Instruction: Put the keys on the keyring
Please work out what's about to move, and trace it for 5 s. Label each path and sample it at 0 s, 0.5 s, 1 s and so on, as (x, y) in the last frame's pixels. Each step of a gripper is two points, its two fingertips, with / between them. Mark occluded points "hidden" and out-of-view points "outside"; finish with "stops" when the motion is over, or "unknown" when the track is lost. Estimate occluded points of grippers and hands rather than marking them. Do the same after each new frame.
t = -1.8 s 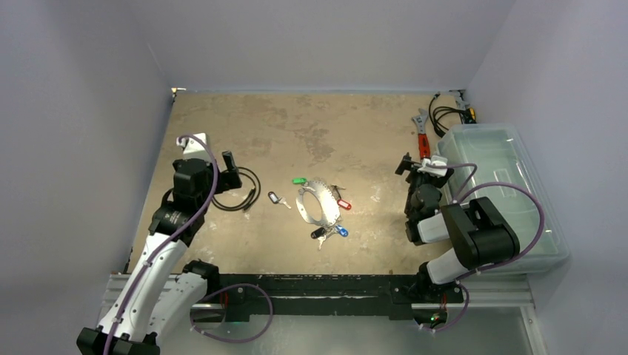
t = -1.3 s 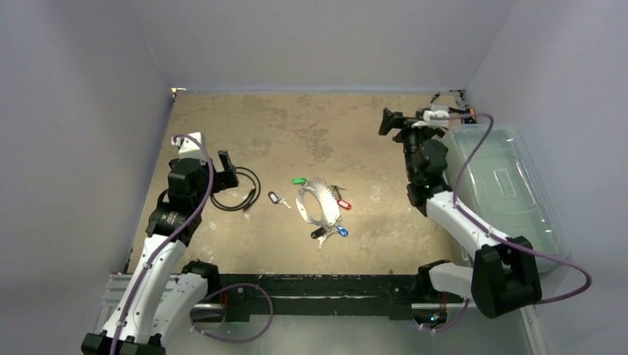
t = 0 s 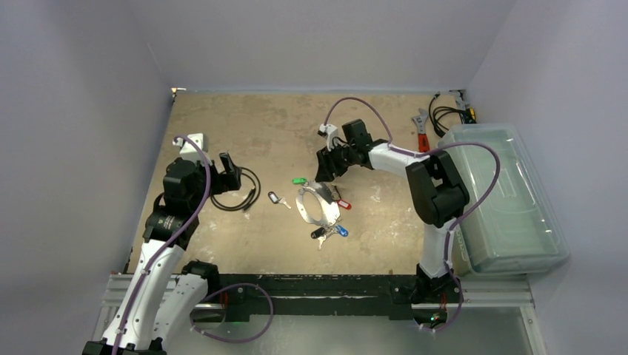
large metal keyring with tagged keys: (319, 205) (319, 205) (319, 205) (319, 206) (310, 206) (299, 202) (300, 201) (310, 208) (306, 200) (307, 221) (309, 213)
robot's left gripper: (210, 171)/(239, 169) (211, 171)/(239, 169) (211, 171)/(239, 169) (211, 170)/(239, 169) (211, 170)/(239, 169) (211, 170)/(239, 168) (219, 160)/(246, 166) (245, 150)/(265, 168) (265, 161)/(280, 185) (286, 168)/(290, 206) (302, 184)/(297, 217)
robot's right gripper: (316, 180)/(323, 173) (315, 181)/(321, 176) (314, 181)/(317, 178) (313, 180)/(315, 178) (313, 181)/(313, 181) (311, 180)/(311, 180) (303, 167)/(303, 167) (306, 176)/(306, 176) (299, 189)/(299, 189) (308, 200)/(308, 200) (309, 206)/(309, 206)

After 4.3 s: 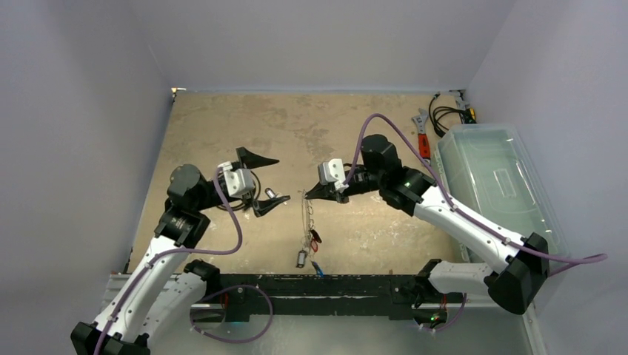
large metal keyring with tagged keys: (307, 227) (306, 211) (315, 219) (312, 222) (310, 224) (310, 222) stops
robot's left gripper: (280, 162)/(289, 196) (298, 179)/(294, 211) (308, 194)/(302, 223) (313, 189)/(309, 219) (304, 185)/(303, 220) (305, 186)/(303, 218) (312, 191)/(310, 218) (313, 211)/(313, 215) stops
robot's right gripper: (305, 195)/(305, 195) (309, 204)/(309, 204) (309, 206)/(309, 206) (309, 208)/(309, 208) (309, 209)/(309, 209) (308, 211)/(308, 211) (306, 213)/(306, 213) (306, 212)/(306, 212) (311, 218)/(304, 198) (309, 212)/(305, 201) (307, 210)/(306, 205)

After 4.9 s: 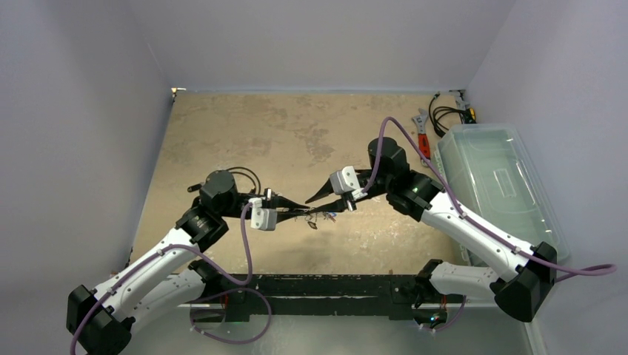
large metal keyring with tagged keys: (313, 216) (307, 222) (302, 228) (309, 223) (308, 222) (323, 226) (324, 220) (319, 218) (314, 218) (308, 222) (306, 222)
robot's left gripper: (310, 209)/(310, 212) (310, 209)/(310, 212) (305, 199)/(305, 215) (307, 199)/(306, 213) (307, 195)/(307, 216) (308, 206)/(308, 212) (307, 209)/(307, 211) (305, 208)/(305, 210) (305, 208)/(305, 210) (305, 207)/(305, 209) (305, 194)/(305, 213)

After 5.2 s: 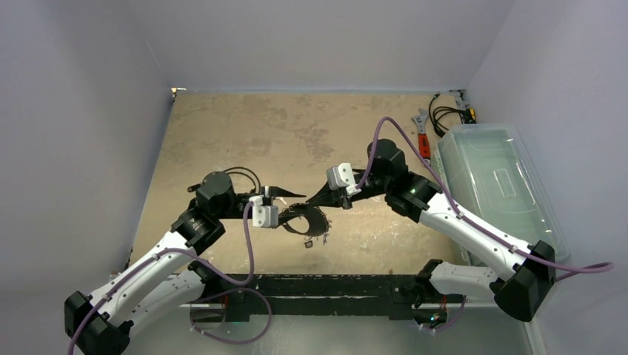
large metal keyring with tagged keys: (305, 221) (307, 218) (313, 216) (312, 211) (312, 211) (312, 210) (312, 212) (310, 211) (307, 211) (306, 207) (305, 205)
robot's left gripper: (306, 198)/(306, 212) (309, 201)/(309, 207) (309, 202)/(309, 206) (307, 196)/(307, 199) (305, 200)/(305, 203) (305, 204)/(305, 206) (304, 202)/(304, 205) (303, 201)/(303, 203) (303, 192)/(304, 204) (303, 192)/(304, 201) (303, 189)/(304, 198)
robot's right gripper: (306, 204)/(306, 204) (305, 204)/(305, 204) (305, 204)/(305, 204) (308, 215)/(304, 193) (311, 202)/(310, 176) (304, 203)/(303, 192) (305, 205)/(303, 199) (302, 201)/(302, 201) (302, 199)/(302, 199) stops

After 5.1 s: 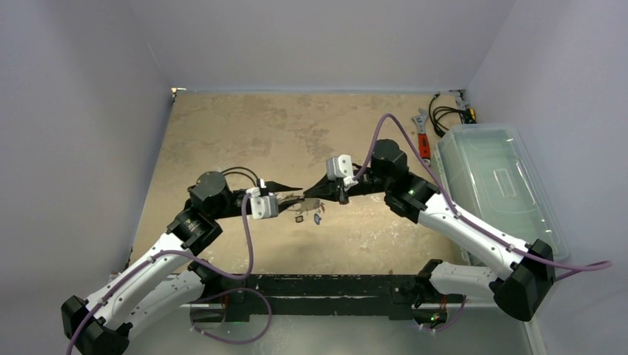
large metal keyring with tagged keys: (305, 205) (302, 206) (300, 206) (296, 205) (290, 202) (293, 216) (297, 231) (299, 240) stops
robot's left gripper: (303, 189)/(304, 198) (302, 188)/(303, 195) (301, 188)/(302, 191) (296, 188)/(297, 191) (292, 193)/(292, 195) (286, 208)/(286, 211) (292, 231)/(292, 234) stops
robot's right gripper: (303, 195)/(303, 195) (302, 193)/(302, 193) (302, 190)/(302, 190) (306, 199)/(306, 180) (309, 181)/(315, 160) (299, 169)/(309, 153) (276, 170)/(285, 160) (270, 186)/(279, 182) (271, 183)/(277, 182) (271, 193)/(277, 192) (275, 194)/(275, 194)

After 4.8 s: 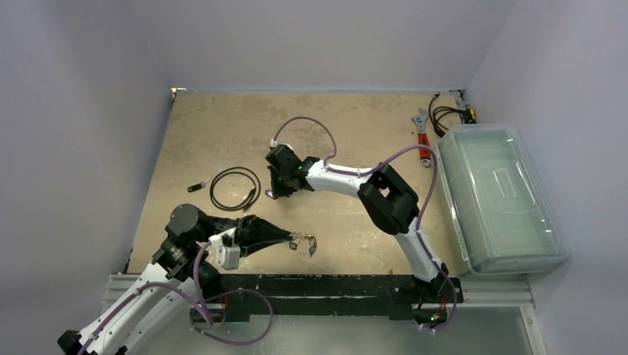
key with black tag: (273, 195) (282, 201) (291, 207) (301, 213) (311, 219) (312, 222) (312, 222) (312, 222) (315, 217) (318, 211) (322, 199)
robot's right gripper: (275, 194)/(275, 194) (284, 195)/(284, 195) (299, 207)/(299, 207) (301, 206)/(301, 206) (315, 214)/(315, 214) (314, 216)/(320, 212) (314, 218)/(320, 213) (316, 218)/(318, 216) (316, 217)/(316, 216) (317, 211)/(317, 211) (321, 189)/(321, 189)

